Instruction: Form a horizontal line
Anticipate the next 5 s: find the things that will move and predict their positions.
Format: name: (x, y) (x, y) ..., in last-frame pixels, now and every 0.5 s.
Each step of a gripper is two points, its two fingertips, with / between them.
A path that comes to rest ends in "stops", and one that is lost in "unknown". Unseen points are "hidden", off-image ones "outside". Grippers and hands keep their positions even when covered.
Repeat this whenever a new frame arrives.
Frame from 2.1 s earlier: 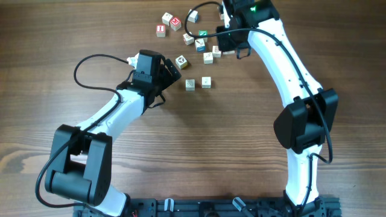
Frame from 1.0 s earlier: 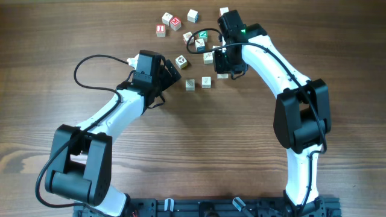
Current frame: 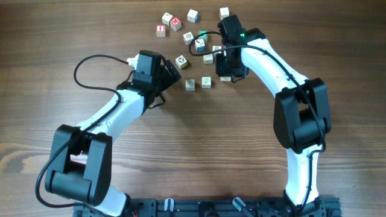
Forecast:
wooden block with red side: (225, 77) (224, 78) (224, 80) (224, 80) (224, 80) (221, 81) (215, 83) (210, 84) stops
robot's left gripper: (153, 86)/(175, 70) (153, 86)/(175, 70) (164, 77)/(164, 77) (177, 82)/(177, 82) (179, 83)/(180, 83) (180, 81)/(180, 81) (180, 81)/(181, 81) (181, 80)/(181, 80) (181, 80)/(181, 80) (185, 82)/(185, 82) (186, 83)/(186, 83)
robot's right gripper: (222, 73)/(230, 73) (217, 76)/(227, 75) (218, 75)/(227, 75) (241, 68)/(244, 69) (232, 74)/(234, 74) (226, 80)/(226, 80) (223, 82)/(223, 82) (217, 86)/(217, 86) stops

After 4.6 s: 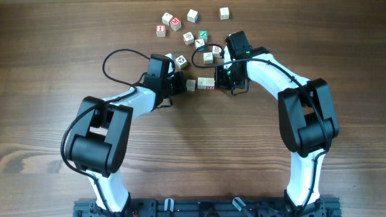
robot's left gripper: (186, 83)/(186, 83) (186, 83)/(186, 83) (182, 95)/(182, 95) (191, 97)/(191, 97) (195, 92)/(195, 92) (196, 92)/(196, 92) (192, 105)/(192, 105) (177, 84)/(177, 83) (176, 62)/(176, 62) (185, 51)/(185, 51) (191, 54)/(191, 54)
robot's right gripper: (218, 86)/(218, 86) (218, 86)/(218, 86) (218, 86)/(218, 86) (218, 86)/(218, 86) (218, 86)/(218, 86) (218, 86)/(218, 86) (224, 84)/(224, 84) (232, 81)/(233, 81) stops

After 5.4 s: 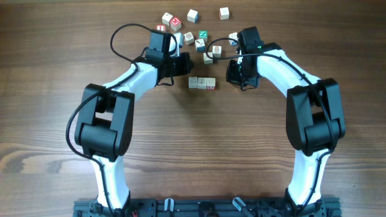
robot's left gripper: (194, 65)/(194, 65) (196, 72)/(196, 72) (196, 72)/(196, 72) (196, 74)/(196, 74) (177, 73)/(177, 73) (177, 82)/(177, 82) (182, 80)/(182, 80) (183, 78)/(183, 78) (187, 80)/(188, 80) stops
robot's right gripper: (232, 81)/(233, 81) (232, 81)/(233, 81) (232, 81)/(233, 81) (232, 81)/(233, 81) (232, 81)/(233, 81) (232, 81)/(233, 81) (231, 81)/(233, 82) (227, 81)/(228, 81) (220, 82)/(221, 82) stops

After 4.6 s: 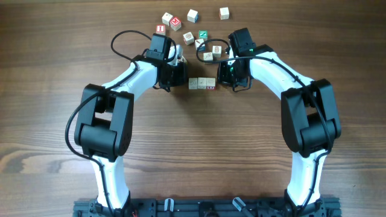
robot's left gripper: (188, 79)/(188, 79) (188, 79)/(188, 79) (188, 78)/(188, 78) (188, 77)/(188, 77) (188, 77)/(188, 77) (174, 73)/(174, 73) (167, 72)/(167, 72) (167, 72)/(167, 72) (167, 72)/(167, 72) (172, 73)/(172, 73) (185, 80)/(185, 80)
robot's right gripper: (220, 82)/(221, 82) (218, 83)/(219, 83) (218, 83)/(219, 83) (217, 83)/(218, 83) (217, 83)/(218, 83) (218, 75)/(219, 75) (208, 70)/(210, 70) (201, 74)/(202, 74) stops

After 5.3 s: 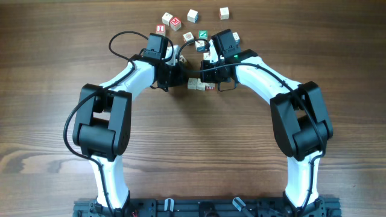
robot's right gripper: (202, 76)/(202, 76) (202, 76)/(202, 76) (202, 76)/(203, 76) (216, 73)/(216, 73) (217, 77)/(217, 77) (216, 78)/(216, 78) (218, 78)/(218, 78) (226, 85)/(226, 85) (220, 86)/(220, 86) (225, 89)/(225, 89) (219, 77)/(219, 77)

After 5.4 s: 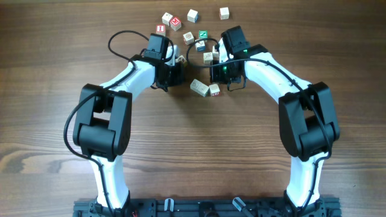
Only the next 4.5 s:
pale wooden picture block: (196, 86) (196, 86) (196, 86) (195, 85) (194, 85) (192, 84) (191, 84) (190, 87) (188, 90) (187, 92)
white wooden picture block: (203, 90) (203, 90) (203, 90) (202, 90) (201, 89) (200, 89) (199, 87) stops
wooden block with red side: (214, 90) (215, 93) (215, 94) (213, 94) (209, 94) (207, 93) (207, 92) (206, 90) stops
robot's left gripper: (185, 79)/(185, 79) (182, 79)/(182, 79) (182, 79)/(182, 79) (186, 75)/(186, 75) (188, 77)/(188, 77) (190, 77)/(190, 77) (190, 79)/(190, 79) (190, 82)/(190, 82) (186, 80)/(186, 80) (152, 80)/(152, 80)
robot's right gripper: (213, 79)/(213, 79) (216, 85)/(216, 85) (222, 88)/(222, 88) (232, 95)/(232, 95) (221, 96)/(221, 96) (213, 97)/(214, 97) (213, 93)/(213, 93) (212, 86)/(212, 86) (217, 87)/(217, 87) (219, 98)/(220, 98)

